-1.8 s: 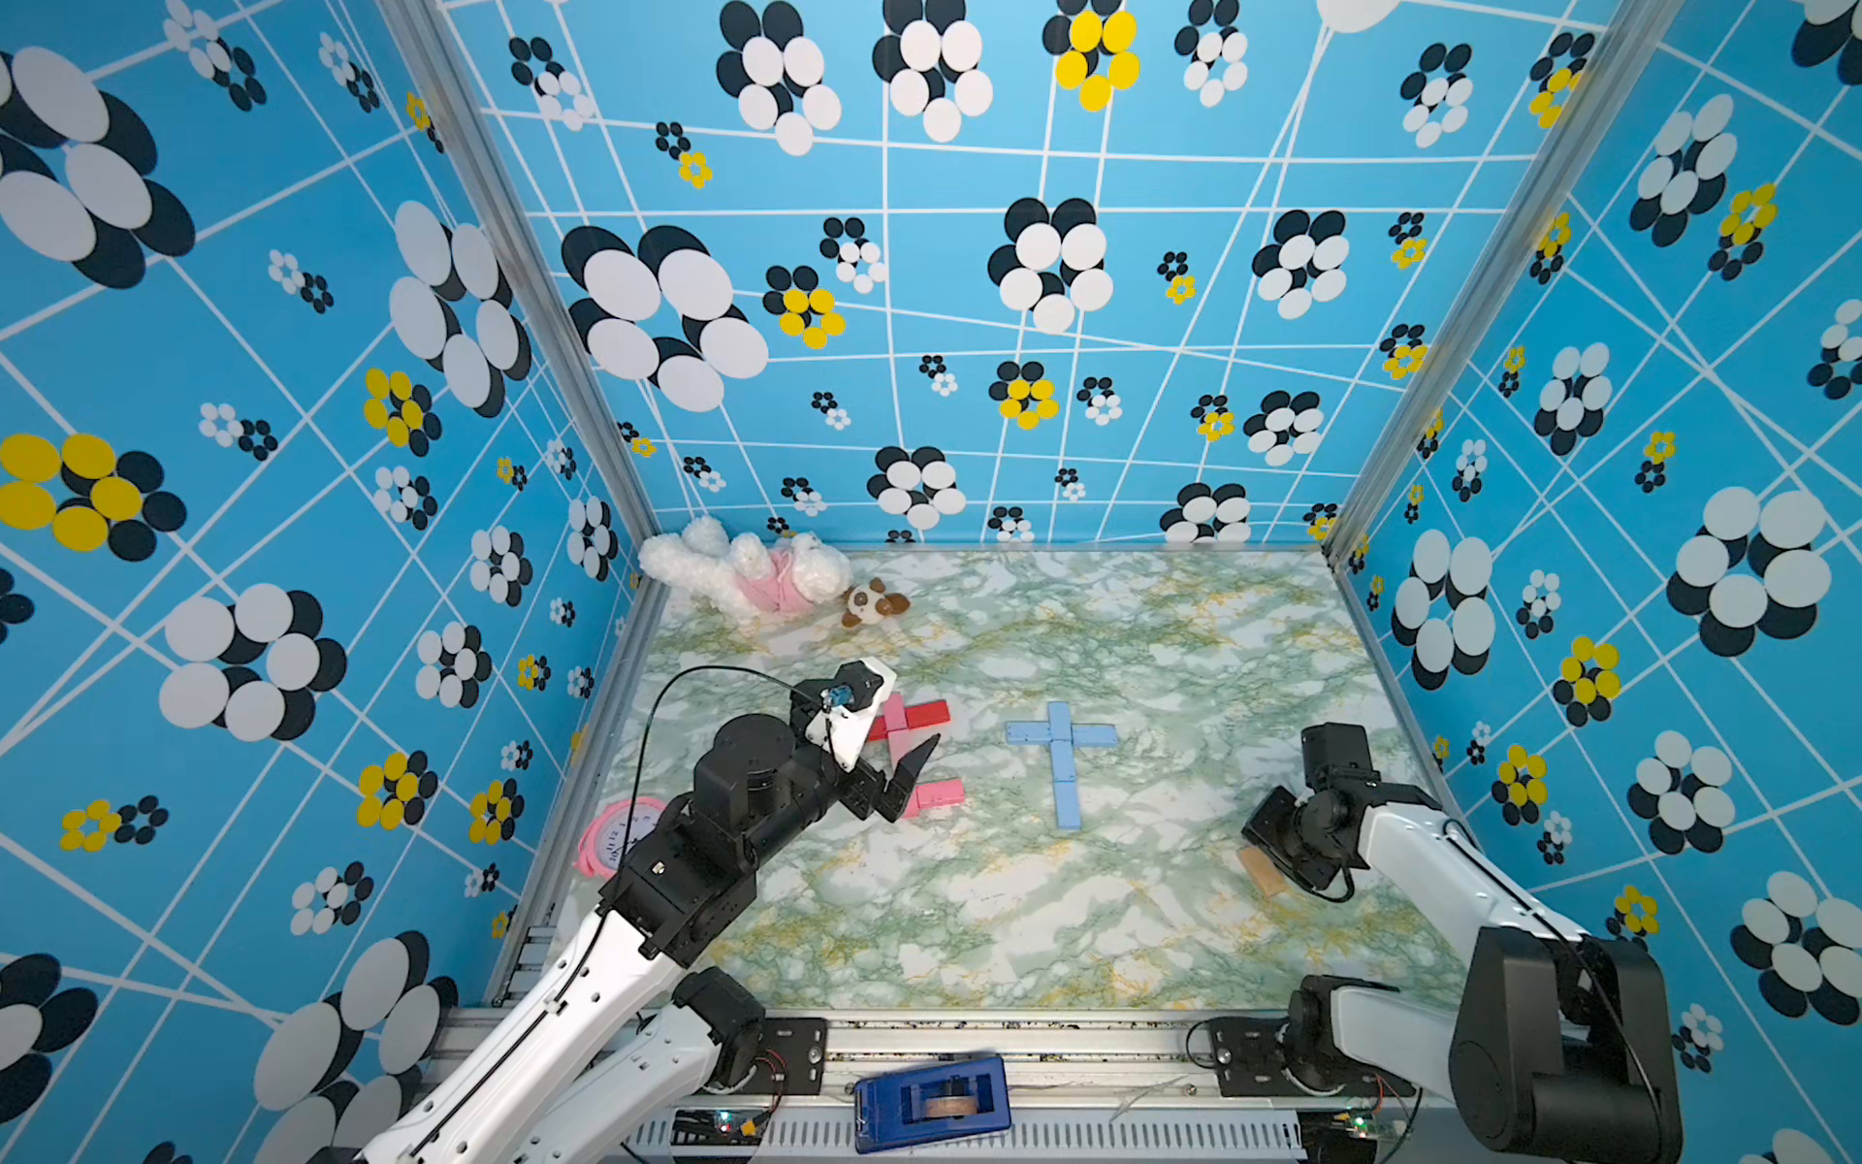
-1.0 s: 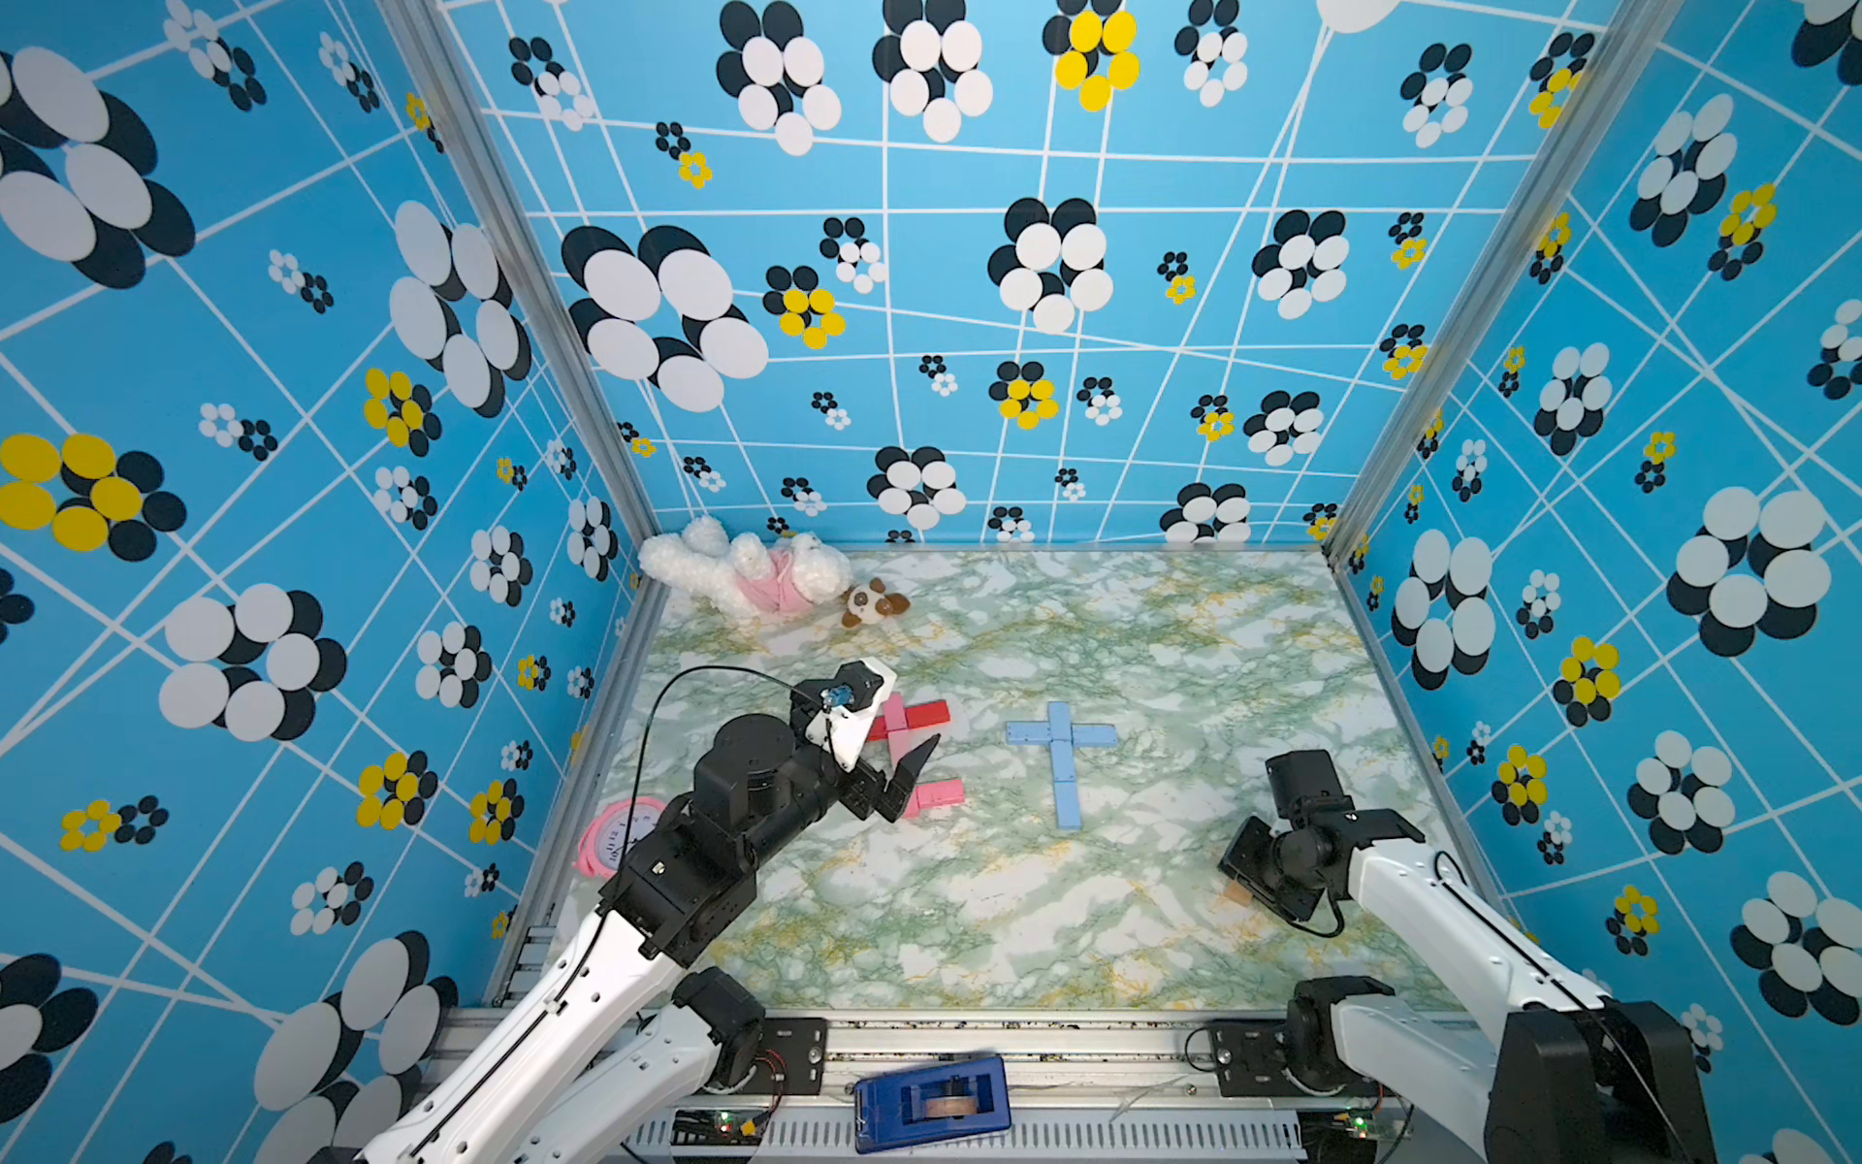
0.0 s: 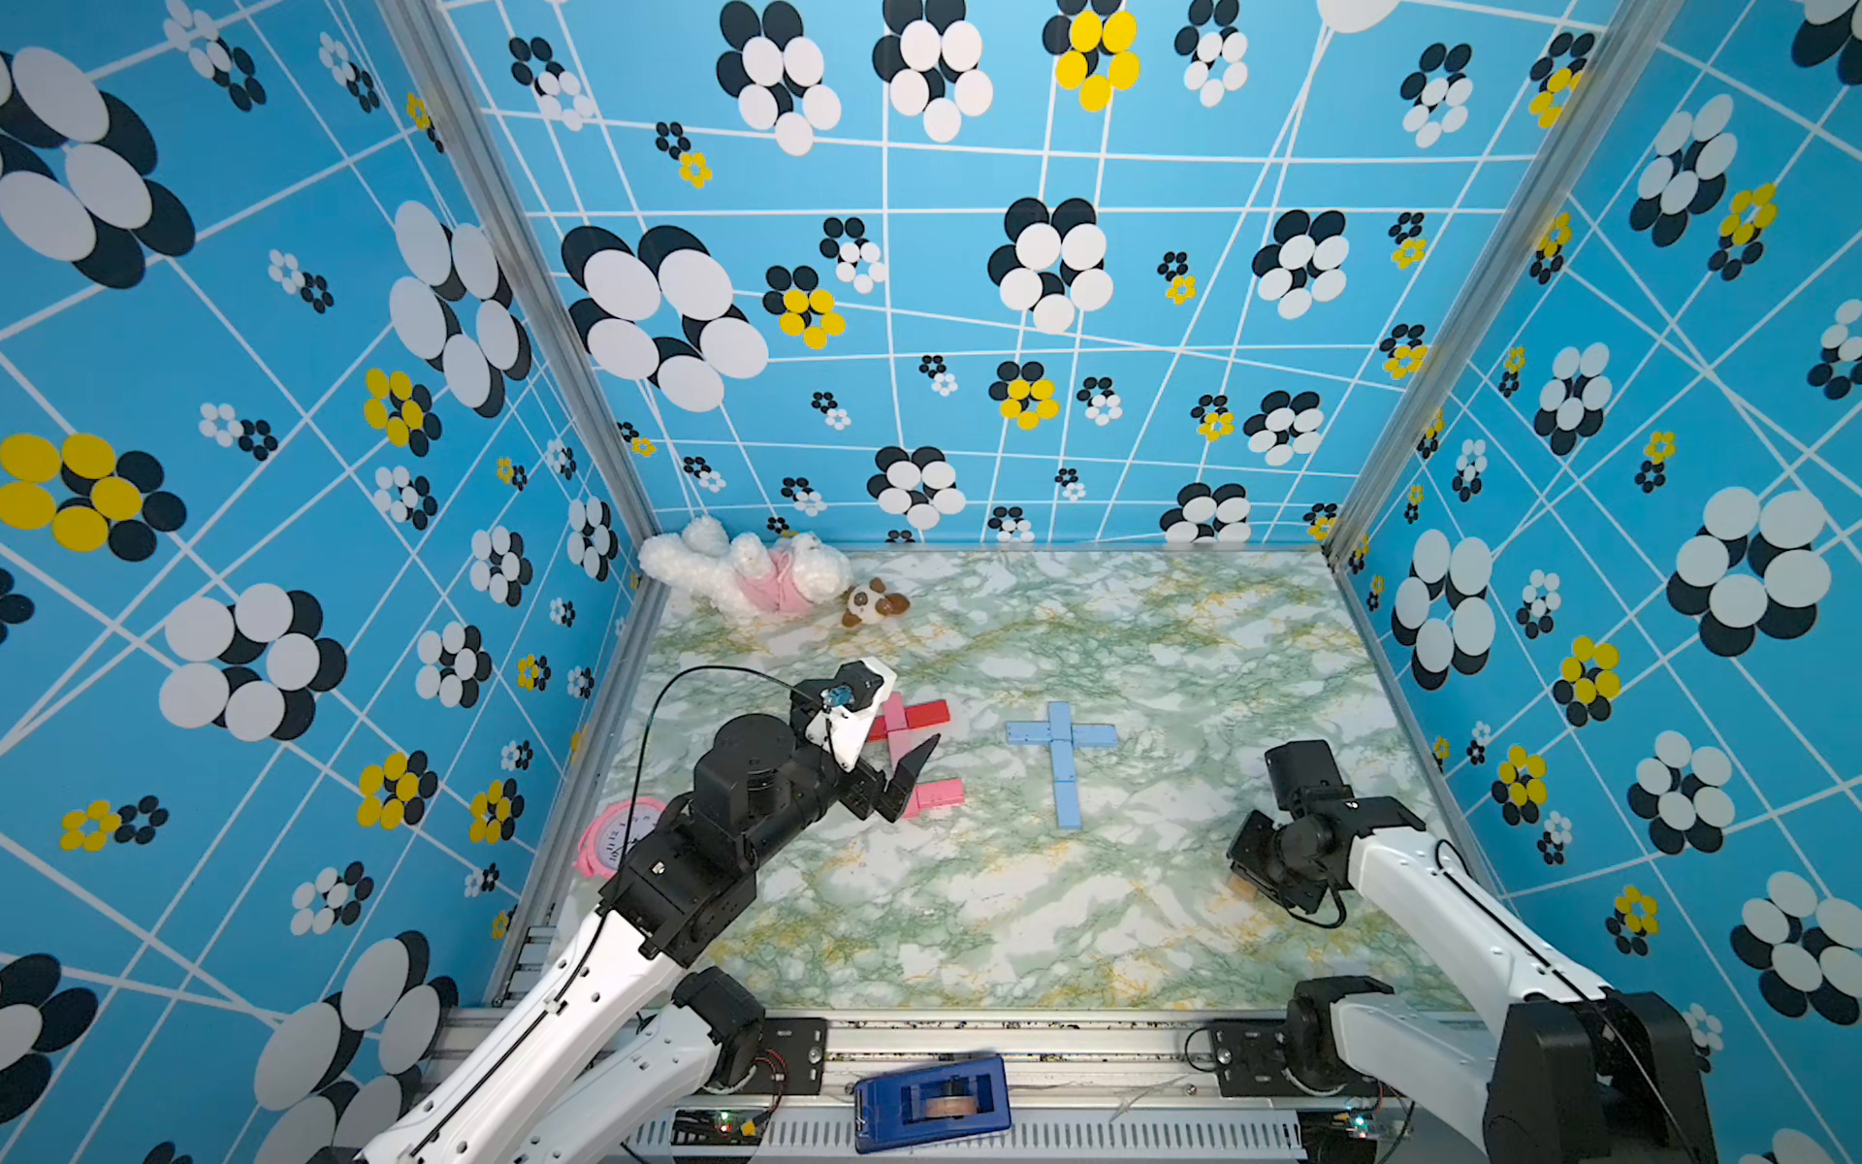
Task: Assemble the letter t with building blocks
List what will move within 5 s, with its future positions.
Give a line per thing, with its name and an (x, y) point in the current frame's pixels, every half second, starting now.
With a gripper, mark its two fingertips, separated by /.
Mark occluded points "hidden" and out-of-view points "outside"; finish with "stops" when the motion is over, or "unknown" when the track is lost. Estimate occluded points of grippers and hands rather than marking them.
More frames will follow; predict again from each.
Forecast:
tan wooden block: (1248, 885) hidden hidden (1184, 774) (1157, 791) (1132, 803) (1116, 808) (1109, 811) stops
robot's right gripper: (1236, 867)/(1257, 882) (1239, 816)/(1262, 827) (1217, 779)/(1239, 778) (1179, 793)/(1190, 775) (1170, 814)/(1169, 791) (1145, 813)/(1140, 791) (1127, 815)/(1121, 794) (1117, 819)/(1112, 797) stops

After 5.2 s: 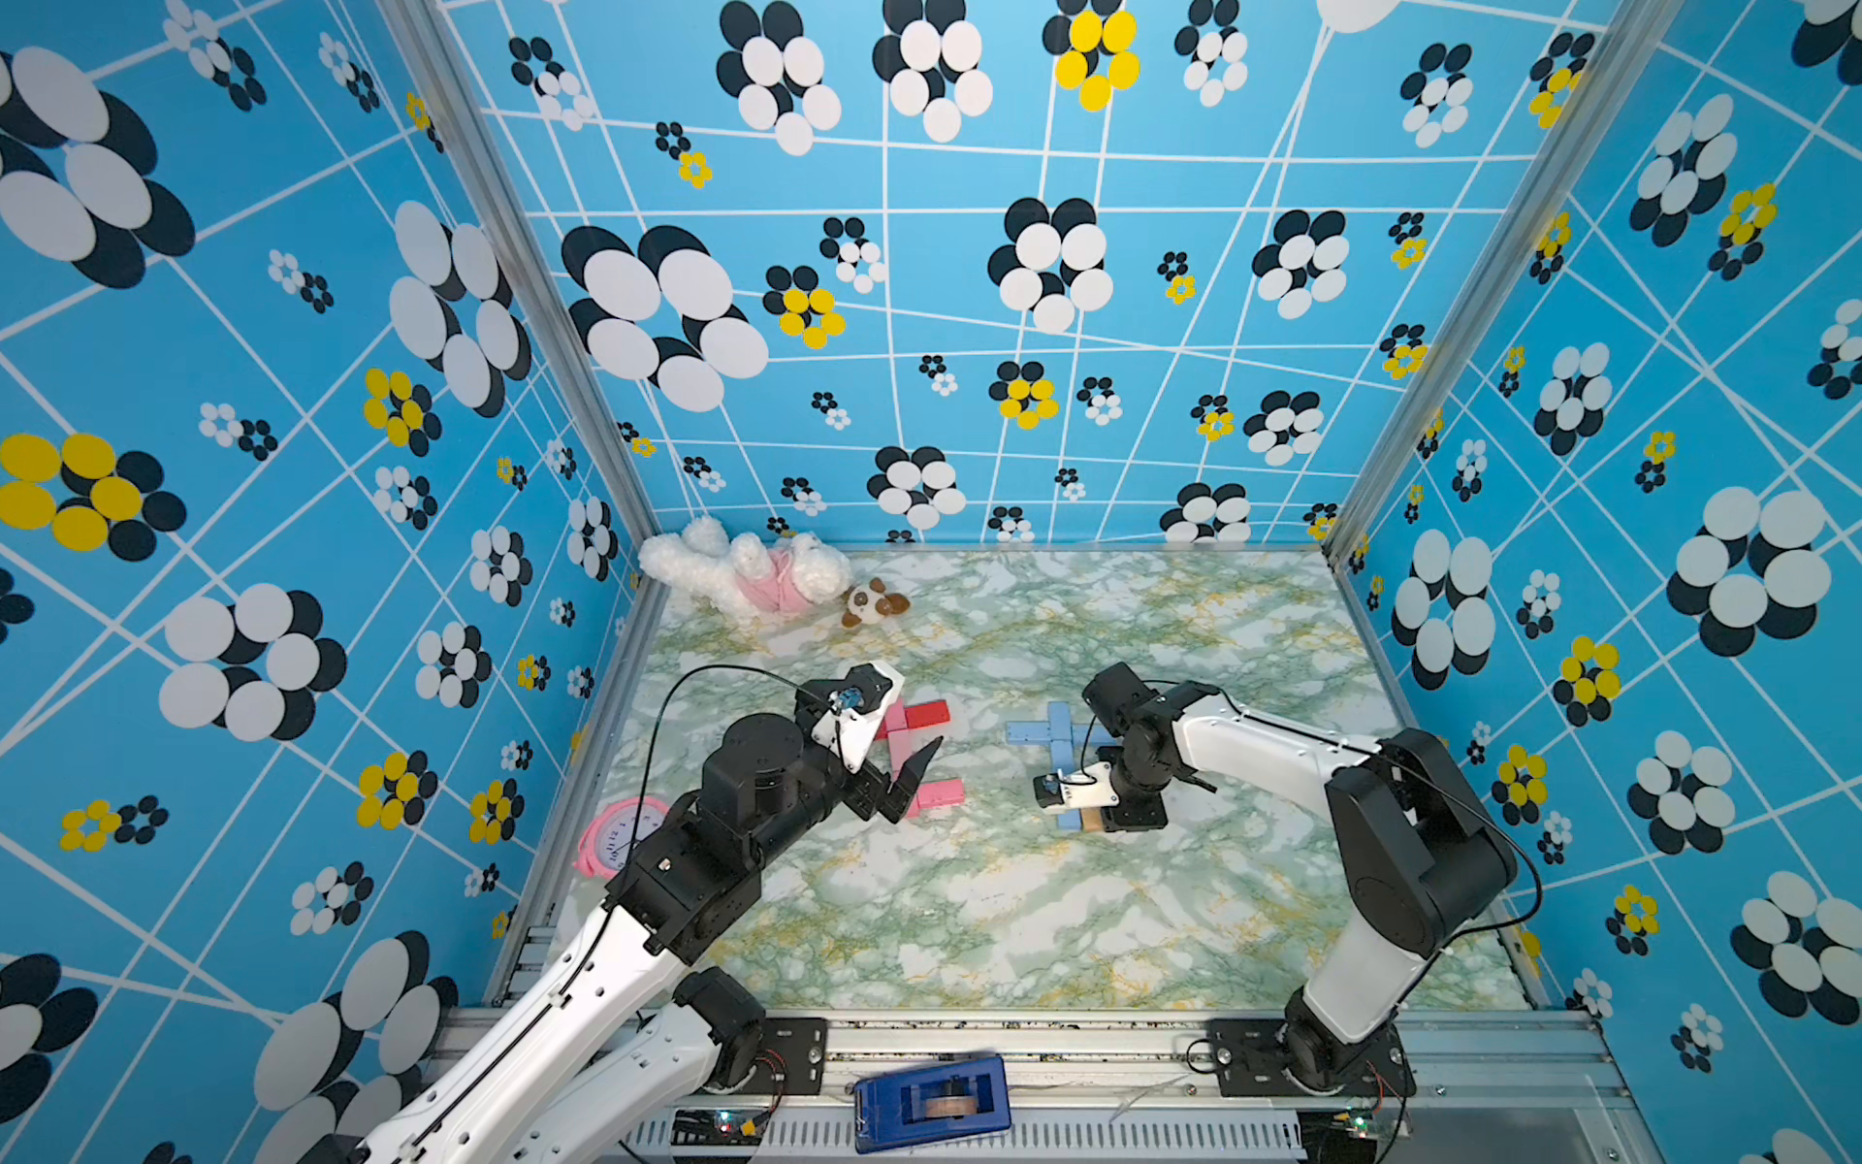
robot's left gripper: (870, 682)/(939, 739) (870, 682)/(939, 739) (871, 684)/(940, 742) (871, 684)/(940, 742) (871, 684)/(940, 742) (869, 683)/(938, 741) (870, 684)/(938, 743) (860, 681)/(932, 736) (793, 668)/(874, 688) (746, 697)/(825, 698) (734, 718)/(805, 715)
robot's right gripper: (1109, 829)/(1104, 808) (1108, 829)/(1104, 809) (1108, 830)/(1104, 809) (1108, 830)/(1104, 809) (1108, 837)/(1104, 806) (1103, 833)/(1098, 767) (1093, 811)/(1094, 735) (1102, 747)/(1152, 683) (1243, 682)/(1332, 688) (1237, 739)/(1317, 752) (1211, 722)/(1286, 729)

